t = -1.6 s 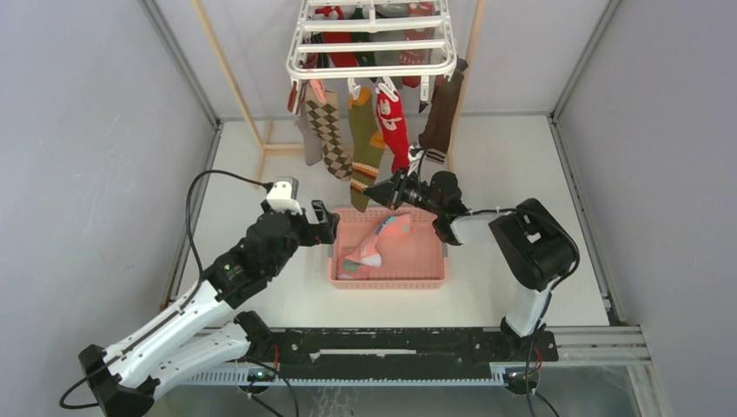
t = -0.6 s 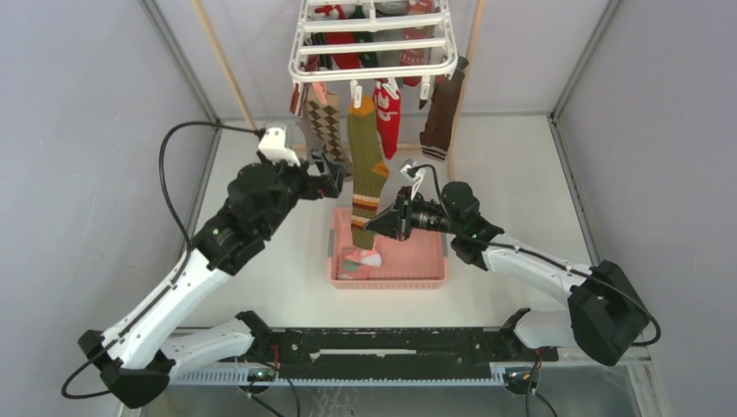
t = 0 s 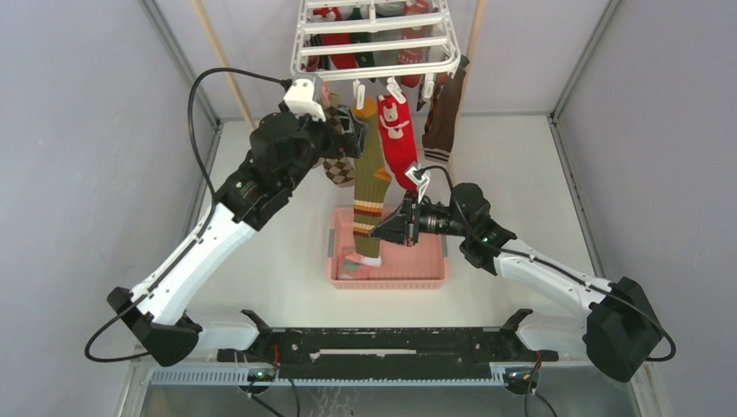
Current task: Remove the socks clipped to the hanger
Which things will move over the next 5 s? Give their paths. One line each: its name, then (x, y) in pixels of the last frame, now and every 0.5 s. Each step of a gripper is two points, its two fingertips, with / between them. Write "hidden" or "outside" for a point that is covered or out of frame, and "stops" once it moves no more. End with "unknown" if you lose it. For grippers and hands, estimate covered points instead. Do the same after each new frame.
olive striped sock: (370, 177) (372, 180) (373, 182) (373, 182) (372, 183) (378, 220) (383, 255) (387, 252) (403, 240) (409, 244) (412, 255)
robot's left gripper: (329, 121)/(366, 124) (339, 107)/(375, 111) (342, 92)/(373, 94) (349, 92)/(371, 93) (354, 88)/(369, 89) (360, 88)/(365, 88) (357, 87)/(367, 88) (344, 97)/(373, 98) (327, 129)/(358, 132) (318, 167)/(347, 168) (317, 179)/(345, 180)
robot's right gripper: (369, 233)/(369, 233) (372, 236)/(372, 235) (373, 237)/(374, 237) (374, 238)/(374, 237) (374, 239)/(374, 238) (373, 239)/(373, 239) (375, 241)/(375, 241) (384, 239)/(384, 239) (402, 221)/(403, 221) (403, 231)/(404, 230) (410, 254)/(414, 252)

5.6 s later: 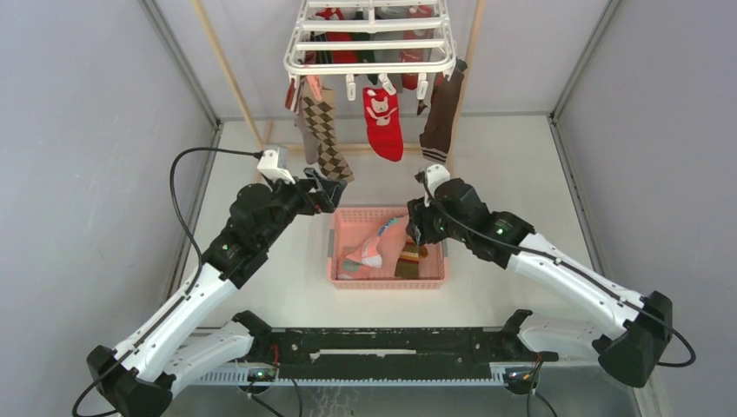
grey sock with striped cuff: (305, 123) (304, 122) (305, 123) (305, 123) (305, 123) (305, 123) (301, 122) (297, 126) (295, 133) (294, 141) (296, 147)
robot's left gripper: (315, 181)/(344, 181) (295, 188)/(326, 184) (270, 189)/(301, 179) (270, 176)/(299, 164) (283, 148)/(311, 137) (303, 137)/(311, 135) (305, 131)/(305, 131) (295, 140)/(295, 140) (282, 152)/(282, 152) (287, 166)/(287, 166) (300, 173)/(300, 173)
robot's right gripper: (408, 231)/(424, 223) (405, 231)/(419, 224) (397, 245)/(409, 237) (393, 248)/(405, 239) (395, 250)/(406, 241) (396, 253)/(408, 244) (397, 254)/(408, 246) (394, 252)/(405, 243) (375, 244)/(387, 235) (343, 225)/(358, 210) (315, 211)/(330, 193)

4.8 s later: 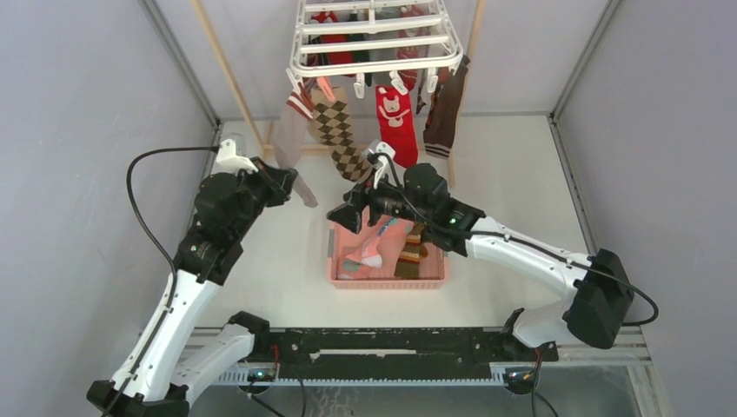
grey sock with striped cuff: (293, 145) (299, 148) (308, 151) (320, 155) (326, 157) (326, 159) (335, 157) (361, 150) (387, 145) (397, 148) (392, 156)
white clip hanger: (375, 31) (378, 30) (379, 30) (380, 30) (381, 29) (381, 29) (382, 29) (385, 31) (390, 33) stops
robot's left gripper: (295, 171)/(295, 171) (306, 175)/(306, 175) (311, 178)/(311, 178) (300, 178)/(318, 174) (292, 155)/(313, 152) (299, 185)/(319, 183) (313, 176)/(331, 176) (310, 180)/(327, 180) (309, 181)/(327, 182) (309, 181)/(328, 181) (326, 149)/(346, 147)
robot's right gripper: (327, 216)/(342, 198) (304, 209)/(319, 192) (312, 200)/(315, 197) (328, 201)/(328, 201) (333, 203)/(333, 203) (335, 208)/(335, 208) (332, 214)/(332, 214) (382, 191)/(382, 191) (414, 172)/(414, 172) (433, 166)/(433, 166) (410, 192)/(410, 192)

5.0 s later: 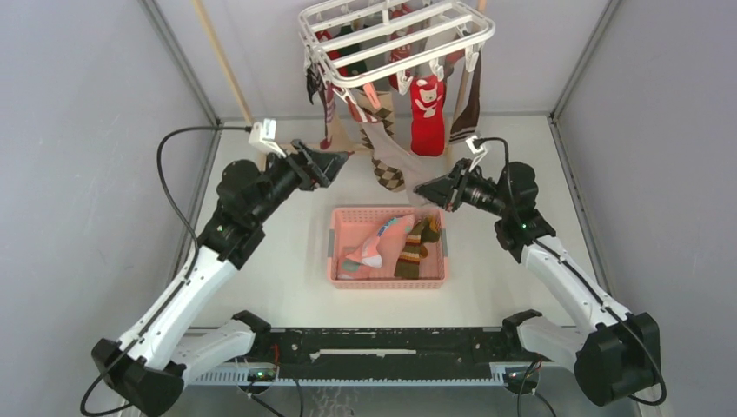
grey sock with striped cuff: (394, 155) (377, 159) (360, 162) (345, 164) (339, 160) (336, 164) (335, 165) (334, 165) (336, 164) (338, 163) (343, 162)
robot's left gripper: (326, 155)/(345, 154) (310, 116)/(331, 112) (311, 105)/(334, 98) (313, 105)/(333, 99) (299, 102)/(317, 96) (291, 103)/(309, 97) (311, 110)/(327, 106) (315, 104)/(332, 100) (322, 105)/(340, 101) (323, 100)/(340, 96) (326, 98)/(340, 94)
robot's right gripper: (415, 188)/(415, 188) (381, 214)/(382, 213) (359, 220)/(359, 220) (352, 222)/(353, 222) (345, 221)/(345, 221) (347, 223)/(347, 223) (346, 218)/(346, 218) stops

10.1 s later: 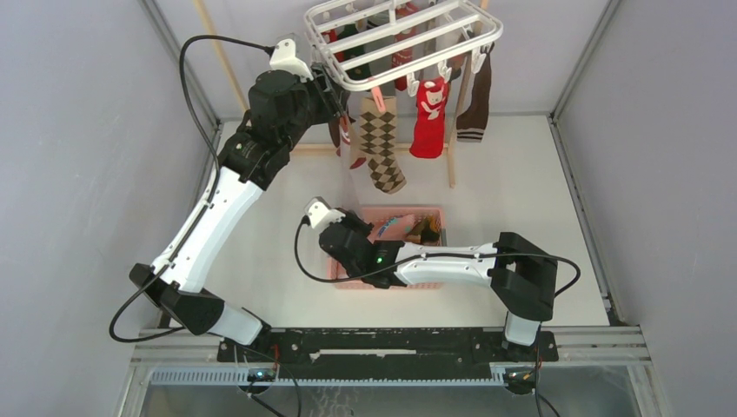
grey sock with striped cuff: (348, 161) (349, 215) (353, 214) (349, 219) (345, 238) (346, 243) (349, 241) stops
white clip hanger: (402, 36) (400, 34) (396, 32) (393, 30) (391, 29) stops
robot's left gripper: (332, 93)/(348, 90) (338, 87)/(344, 85) (329, 98)/(348, 94) (314, 130)/(347, 125) (295, 165)/(327, 162) (293, 185)/(323, 182) (292, 190)/(323, 186) (301, 196)/(330, 193) (340, 223)/(357, 223) (352, 228)/(370, 228) (320, 215)/(350, 214)
robot's right gripper: (352, 213)/(352, 213) (355, 212)/(355, 212) (367, 204)/(367, 204) (368, 202)/(368, 202) (360, 218)/(360, 218) (357, 240)/(358, 238) (355, 237)/(370, 224) (393, 234)/(404, 228) (405, 246)/(414, 243) (406, 240)/(416, 237) (409, 244)/(436, 231)

